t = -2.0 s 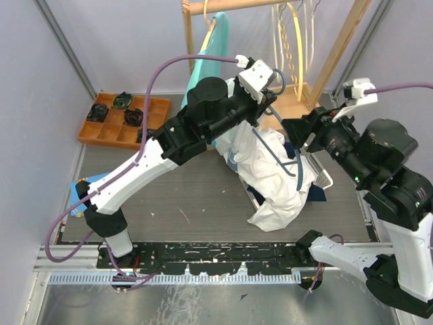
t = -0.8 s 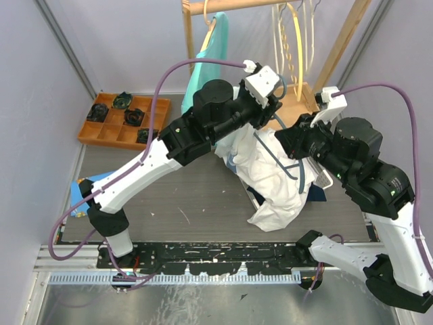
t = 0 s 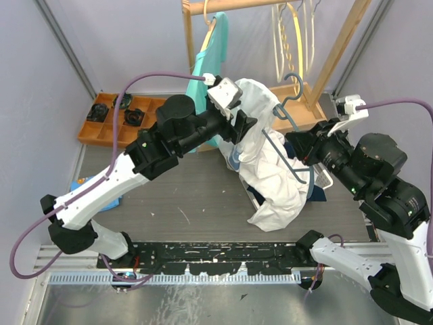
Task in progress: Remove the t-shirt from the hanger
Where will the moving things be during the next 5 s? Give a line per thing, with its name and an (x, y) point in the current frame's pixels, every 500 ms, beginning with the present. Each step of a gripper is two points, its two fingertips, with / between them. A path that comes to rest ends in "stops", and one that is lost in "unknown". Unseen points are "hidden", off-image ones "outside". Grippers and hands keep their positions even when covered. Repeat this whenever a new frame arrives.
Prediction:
white printed t-shirt: (250, 130) (250, 130) (249, 127) (243, 127) (247, 139) (254, 154) (246, 170) (230, 185) (230, 184) (230, 184) (236, 179)
blue plastic hanger: (286, 133) (286, 133) (289, 131) (295, 132) (313, 124) (335, 113) (343, 109) (346, 108) (354, 107) (354, 108) (350, 109)
robot's left gripper: (243, 103)/(259, 120) (260, 111)/(267, 119) (256, 102)/(256, 102) (235, 85)/(235, 85) (235, 79)/(235, 79) (252, 132)/(252, 132) (249, 154)/(263, 175) (249, 162)/(261, 184) (250, 167)/(261, 188) (254, 181)/(255, 183) (260, 157)/(260, 157)
robot's right gripper: (286, 131)/(289, 131) (285, 131)/(289, 131) (290, 132)/(293, 132) (301, 141)/(304, 140) (322, 145)/(325, 144) (346, 129)/(350, 129) (346, 125)/(349, 125) (349, 125)/(353, 125) (357, 125)/(361, 125) (356, 127)/(360, 126) (350, 127)/(353, 126)

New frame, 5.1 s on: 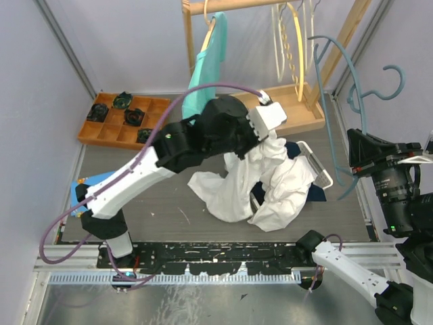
white printed t-shirt: (238, 177) (272, 151) (286, 132) (290, 135) (282, 150) (276, 164) stops
blue plastic hanger: (348, 110) (377, 112) (387, 114) (393, 115) (395, 113) (399, 112) (406, 107) (384, 97) (351, 75) (280, 71) (264, 68)
robot's left gripper: (263, 138)/(263, 138) (284, 106)/(284, 106) (311, 71)/(311, 71) (311, 108)/(311, 108) (287, 132)/(287, 132) (283, 166)/(283, 166) (285, 170)/(287, 172) (280, 164)/(295, 182) (259, 138)/(280, 160) (213, 144)/(236, 165) (172, 126)/(201, 141)
robot's right gripper: (349, 126)/(353, 126) (374, 129)/(378, 130) (383, 132)/(386, 133) (396, 134)/(399, 135) (399, 135)/(402, 136) (396, 132)/(399, 133) (411, 131)/(414, 132) (391, 121)/(395, 121) (362, 100)/(366, 100) (289, 81)/(293, 81) (264, 75)/(268, 75)

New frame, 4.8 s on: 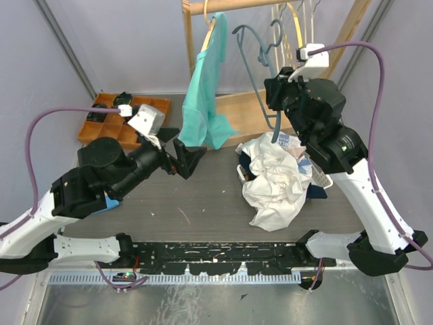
blue plastic hanger: (264, 74) (265, 54) (269, 37) (262, 40) (263, 44) (263, 43) (269, 43) (272, 44) (267, 45) stops
teal t-shirt: (205, 93) (205, 93) (205, 93) (205, 93) (205, 93) (205, 93) (205, 93) (205, 93) (207, 92) (209, 91) (212, 89)
yellow hanger: (294, 49) hidden (294, 49) hidden (294, 49) (294, 49) (297, 49) (300, 49) (302, 49) stops
cream hanger: (309, 35) (309, 35) hidden (309, 35) (309, 35) (309, 35) (310, 35) (312, 35) (314, 35) (316, 35) (318, 35)
robot's left gripper: (181, 130)/(208, 147) (151, 111)/(184, 121) (138, 99)/(175, 107) (131, 89)/(169, 96) (119, 83)/(159, 88) (118, 83)/(158, 88) (110, 91)/(149, 95) (106, 94)/(144, 98) (100, 96)/(138, 99) (102, 97)/(139, 101) (104, 97)/(142, 101)
robot's right gripper: (267, 79)/(270, 79) (258, 54)/(261, 54) (267, 36)/(270, 36) (260, 43)/(263, 43) (260, 44)/(273, 45) (257, 35)/(272, 35) (199, 58)/(214, 56) (189, 61)/(205, 62) (192, 65)/(208, 67) (200, 74)/(212, 75) (209, 69)/(218, 69)

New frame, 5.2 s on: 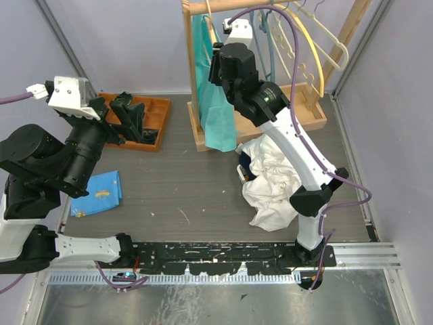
teal t-shirt: (214, 88) (215, 87) (214, 85) (227, 89) (234, 93) (240, 99) (250, 108) (263, 112) (266, 117) (265, 119) (261, 118)
wooden hanger: (213, 41) (217, 39) (215, 39) (221, 41) (229, 44) (236, 50) (251, 59) (268, 66) (269, 74) (271, 78) (263, 75)
robot's left gripper: (107, 97)/(145, 101) (110, 97)/(148, 101) (114, 93)/(152, 97) (132, 87)/(170, 96) (143, 81)/(182, 91) (167, 73)/(206, 86) (187, 61)/(222, 74) (225, 61)/(257, 76) (229, 46)/(262, 61) (252, 49)/(253, 49) (257, 62)/(257, 62)
robot's right gripper: (213, 63)/(221, 64) (217, 60)/(222, 60) (214, 58)/(220, 58) (218, 52)/(222, 52) (226, 55)/(231, 55) (234, 72)/(238, 72) (258, 90)/(261, 89) (278, 102)/(281, 101) (277, 112)/(279, 110) (280, 117)/(282, 115) (268, 110)/(270, 108)

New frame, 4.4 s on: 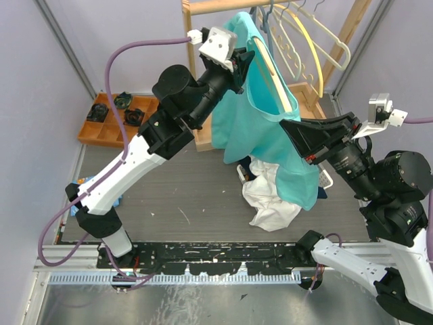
teal t-shirt: (265, 119) (263, 118) (245, 116) (240, 119) (239, 120) (240, 123) (240, 125) (245, 142) (244, 151) (239, 152) (234, 154)
wooden hanger: (272, 79) (265, 76) (241, 72) (237, 73) (238, 74) (239, 76) (240, 77) (244, 89) (245, 106) (244, 108) (244, 111)
robot's left gripper: (251, 49)/(254, 50) (258, 59)/(258, 59) (224, 65)/(248, 85) (228, 58)/(253, 79) (229, 51)/(251, 69) (235, 49)/(253, 65) (249, 55)/(252, 57) (248, 53)/(252, 54) (251, 68)/(255, 69) (253, 79)/(257, 81) (257, 83)/(259, 84)
robot's right gripper: (280, 117)/(282, 115) (270, 111)/(272, 110) (250, 105)/(252, 104) (246, 106)/(247, 106) (248, 108)/(249, 108) (248, 111)/(249, 111) (248, 112)/(249, 111) (264, 112)/(271, 111) (292, 137)/(304, 135) (294, 159)/(308, 158) (286, 167)/(300, 164)

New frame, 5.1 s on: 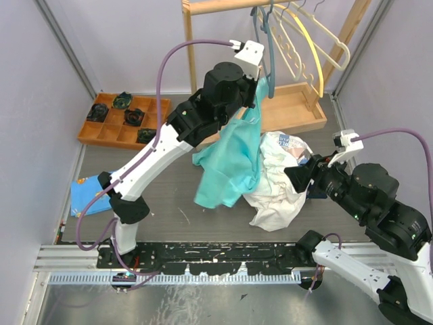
teal t-shirt: (233, 154) (230, 150) (224, 142) (222, 141) (222, 141) (220, 142) (221, 143) (225, 143) (224, 143) (228, 149) (223, 171)
wooden hanger: (244, 112) (241, 110) (231, 100) (227, 97) (227, 97) (221, 96) (216, 96) (215, 97) (206, 97) (206, 110) (211, 125)
robot's left gripper: (255, 81)/(257, 82) (251, 79)/(253, 80) (239, 66)/(240, 66) (236, 63)/(237, 63) (236, 63)/(237, 63) (227, 55)/(228, 55) (223, 49)/(224, 49) (219, 48)/(221, 48) (214, 43)/(215, 43) (221, 58)/(222, 58) (222, 64)/(223, 64)
robot's right gripper: (284, 166)/(298, 164) (272, 160)/(285, 157) (243, 152)/(254, 148) (218, 147)/(229, 141) (215, 142)/(216, 142) (217, 154)/(217, 154) (225, 175)/(225, 175) (236, 179)/(236, 179) (243, 183)/(243, 183) (249, 159)/(249, 159) (245, 136)/(251, 134)

